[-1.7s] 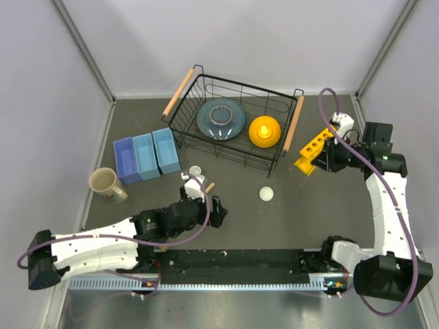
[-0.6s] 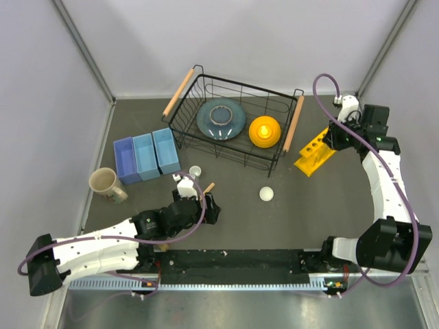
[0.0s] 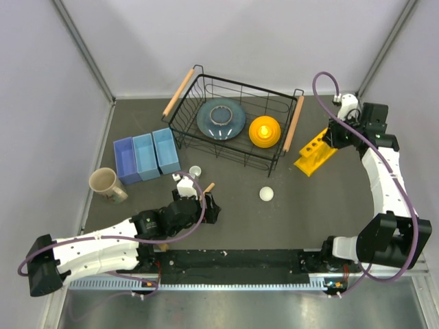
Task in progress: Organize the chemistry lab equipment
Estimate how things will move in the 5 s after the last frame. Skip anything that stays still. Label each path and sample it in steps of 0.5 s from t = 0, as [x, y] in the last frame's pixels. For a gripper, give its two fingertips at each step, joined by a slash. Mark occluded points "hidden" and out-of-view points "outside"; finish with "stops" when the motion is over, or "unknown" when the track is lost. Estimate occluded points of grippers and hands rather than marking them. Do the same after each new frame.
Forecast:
robot's left gripper: [198, 205]/[219, 207] [198, 205]/[219, 207] [198, 205]/[219, 207] [198, 204]/[219, 207] [198, 204]/[219, 207] [198, 204]/[219, 207] [198, 204]/[219, 207] [198, 204]/[219, 207] [197, 203]/[218, 205] [185, 200]/[207, 201] [175, 201]/[199, 204]
robot's right gripper: [325, 138]/[327, 137] [326, 131]/[328, 130] [325, 134]/[327, 133] [323, 136]/[325, 135] [323, 133]/[326, 133] [323, 136]/[325, 135] [321, 139]/[324, 138] [317, 143]/[320, 142] [313, 145]/[324, 141] [311, 148]/[327, 138] [291, 181]/[305, 167]

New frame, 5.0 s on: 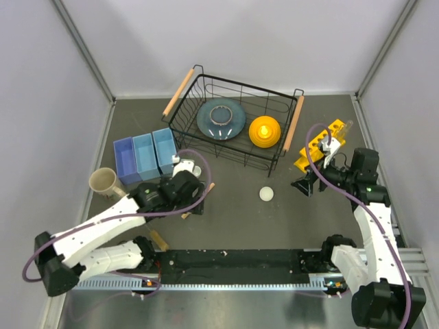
wooden test tube clamp: [198, 201] [198, 201] [201, 203] [206, 208] [185, 188] [154, 159] [144, 147] [145, 147] [148, 149] stops
robot's left gripper: [175, 202]/[200, 205] [190, 200]/[209, 208] [195, 205]/[203, 209] [203, 213]/[205, 214] [189, 191]/[190, 192] [151, 166]/[152, 166] [140, 145]/[142, 145] [138, 154]/[147, 152] [138, 179]/[159, 171] [147, 227]/[165, 210] [155, 239]/[173, 222]

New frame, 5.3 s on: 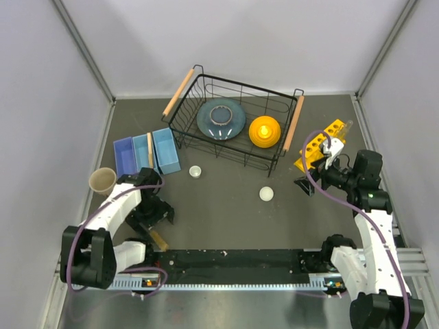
test tube brush: [153, 232] [153, 232] [153, 232] [149, 233] [148, 232] [148, 232] [148, 232] [148, 232] [148, 232] [152, 227] [156, 216]
robot's left gripper: [154, 241]/[171, 225] [155, 240]/[170, 229] [156, 240]/[170, 231] [163, 247]/[166, 245] [163, 233]/[170, 229] [148, 236]/[161, 225] [150, 230]/[153, 228] [153, 228]/[153, 228] [141, 230]/[148, 225] [150, 229]/[150, 229] [156, 216]/[156, 216]

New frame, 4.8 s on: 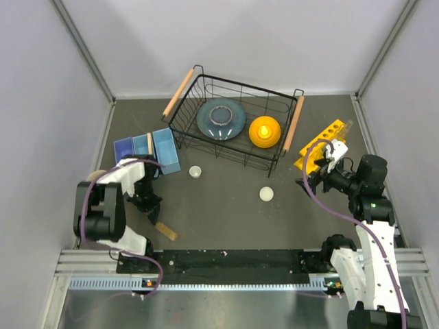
test tube brush: [155, 223] [152, 195] [129, 158] hidden [129, 157] stops
small white crucible: [195, 171] [195, 171] [195, 171] [195, 171] [195, 171] [195, 171] [195, 171] [195, 171] [195, 171] [193, 170] [187, 165]
robot's left gripper: [154, 223]/[154, 223] [149, 188]/[149, 188] [125, 144]/[125, 144] [122, 144]/[124, 144] [115, 137]/[138, 131] [139, 164]/[159, 157] [179, 195]/[191, 185] [182, 187]/[189, 177] [186, 179]/[192, 171] [191, 175]/[191, 175] [183, 166]/[183, 166]
robot's right gripper: [296, 179]/[314, 162] [296, 179]/[313, 162] [295, 179]/[312, 162] [294, 179]/[311, 163] [294, 180]/[310, 163] [291, 183]/[306, 166] stops

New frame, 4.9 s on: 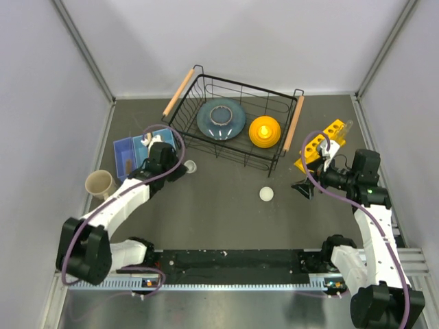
small white crucible: [190, 167] [163, 152] [165, 149] stops
robot's left gripper: [186, 169]/[186, 169] [159, 156]/[159, 156] [162, 153]/[162, 153] [163, 152]/[163, 152] [162, 153]/[164, 150] [159, 145]/[161, 142] [161, 165]/[170, 157] [207, 196]/[218, 198] [247, 195]/[257, 198] [257, 195]/[265, 196] [262, 196]/[263, 196]
robot's right gripper: [291, 183]/[305, 166] [291, 184]/[304, 166] [291, 184]/[304, 167] [291, 185]/[303, 167] [290, 186]/[303, 168] [290, 186]/[303, 168] [290, 186]/[302, 168] [287, 192]/[298, 174] [286, 197]/[295, 178] stops

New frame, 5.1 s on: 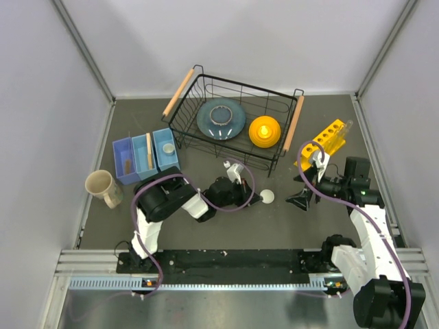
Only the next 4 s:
round white lid: [267, 196] [236, 193] [169, 167] [167, 153] [167, 157] [168, 159] stops
robot's left gripper: [262, 198]/[262, 198] [236, 198]/[236, 198] [160, 173]/[160, 173] [160, 156]/[160, 156] [162, 160]/[162, 160] [163, 161]/[165, 160] [156, 160]/[163, 155] [146, 148]/[169, 147] [136, 151]/[161, 154]
robot's right gripper: [285, 198]/[293, 179] [285, 198]/[294, 179] [284, 199]/[293, 179] [284, 199]/[293, 179] [285, 199]/[293, 179] [285, 199]/[293, 179] [285, 198]/[294, 178] [323, 151]/[351, 143] [369, 129]/[409, 132]

